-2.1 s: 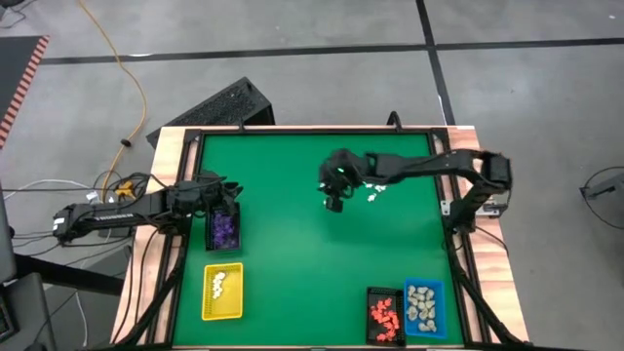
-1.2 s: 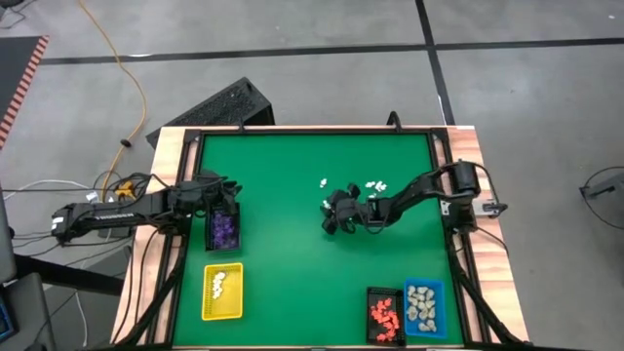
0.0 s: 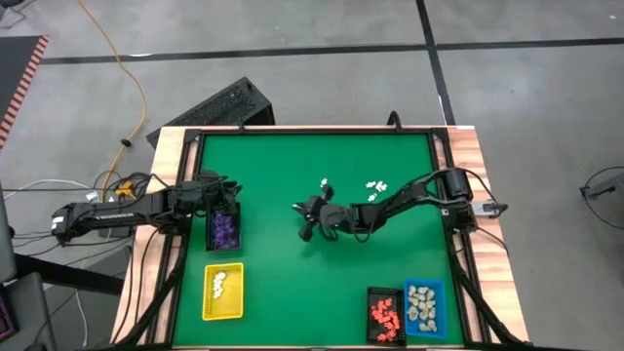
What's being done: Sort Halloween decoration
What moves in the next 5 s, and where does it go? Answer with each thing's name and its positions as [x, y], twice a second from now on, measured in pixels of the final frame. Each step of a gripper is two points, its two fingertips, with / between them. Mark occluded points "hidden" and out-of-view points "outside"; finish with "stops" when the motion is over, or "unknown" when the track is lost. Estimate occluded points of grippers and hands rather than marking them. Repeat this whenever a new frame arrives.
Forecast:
small white ghost piece: [297, 207] [267, 215] [232, 251] [228, 271] [230, 277] stops
robot's right gripper: [295, 205]/[296, 203] [264, 216]/[265, 213] [228, 251]/[228, 248] [222, 273]/[221, 268] [225, 281]/[221, 267] [258, 225]/[255, 212] [316, 190]/[316, 181] [322, 178]/[324, 171] [313, 188]/[319, 176] [320, 191]/[327, 180] [321, 186]/[323, 184]

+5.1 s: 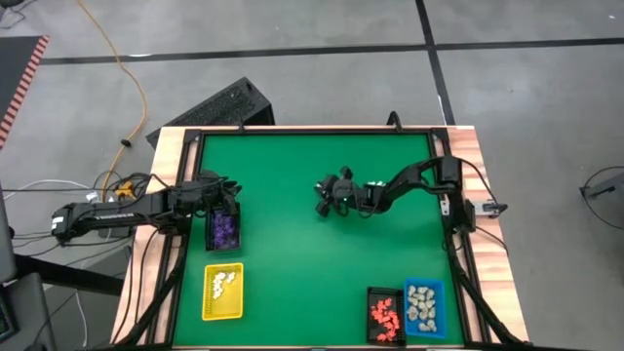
small white ghost piece: [319, 184] hidden hidden hidden [314, 192] [313, 193] [306, 187] [287, 197] [260, 216] [236, 245] [221, 280]
robot's right gripper: [319, 186]/[321, 184] [298, 185]/[299, 184] [300, 190]/[303, 183] [315, 191]/[318, 178] [309, 195]/[312, 182] [311, 195]/[313, 187] [310, 188]/[311, 186] [285, 179]/[285, 177] [250, 199]/[250, 197] [236, 247]/[236, 244] [218, 283]/[217, 280]

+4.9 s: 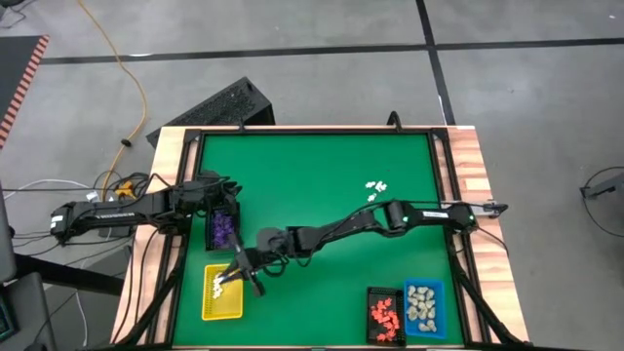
small white ghost piece: [220, 280] [225, 280] [232, 278] [238, 276] stops
robot's right gripper: [219, 279]/[218, 276] [221, 284]/[217, 275] [233, 263]/[227, 251] [337, 182]/[336, 174] [382, 171]/[385, 165] [390, 187]/[396, 182] [386, 190]/[396, 181] [380, 190]/[391, 181] [376, 189]/[389, 181] [376, 188]/[385, 183] [376, 185]/[379, 184]

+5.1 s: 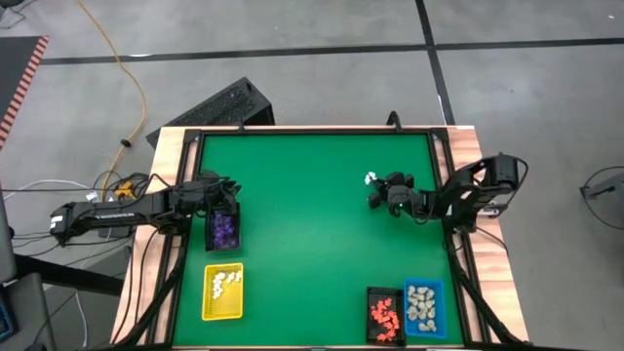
small white ghost piece: [368, 179] [351, 185] [334, 201] [323, 213] [324, 212] [324, 211] [321, 210] [307, 209] [271, 214] [239, 247] [228, 268]
small white ghost piece: [371, 176] [359, 185] stops
robot's right gripper: [374, 184]/[377, 183] [357, 191]/[359, 189] [327, 208]/[329, 205] [321, 213]/[324, 206] [316, 218]/[323, 204] [319, 218]/[326, 208] [320, 213]/[322, 210] [304, 212]/[306, 208] [267, 217]/[268, 212] [235, 249]/[235, 243] [224, 275]/[222, 270]

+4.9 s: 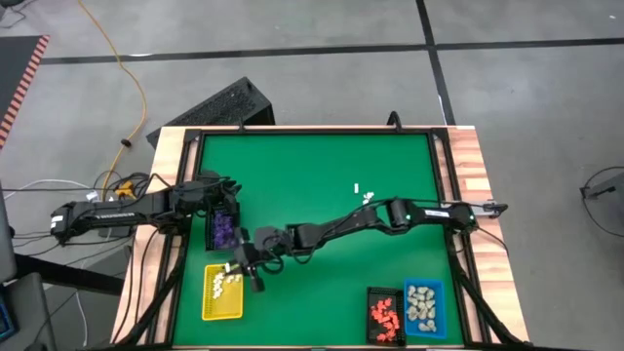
robot's right gripper: [223, 273]/[222, 268] [226, 278]/[224, 273] [227, 281]/[223, 271] [228, 278]/[223, 263] [273, 221]/[269, 206] [354, 185]/[355, 176] [356, 199]/[359, 193] [351, 202]/[354, 195] [358, 189]/[365, 183] [347, 190]/[356, 182] [350, 188]/[353, 187]

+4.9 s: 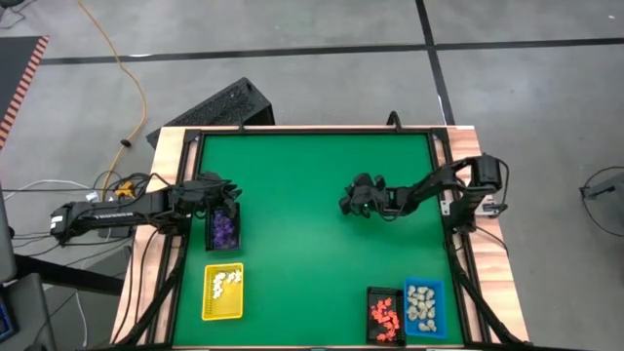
robot's right gripper: [350, 189]/[353, 187] [346, 185]/[348, 184] [319, 179]/[320, 178] [299, 193]/[300, 191] [294, 229]/[294, 227] [299, 273]/[297, 271] [309, 299]/[308, 297] [285, 245]/[284, 243] [240, 272]/[239, 270] [224, 276]/[223, 274] [222, 270]/[221, 267]

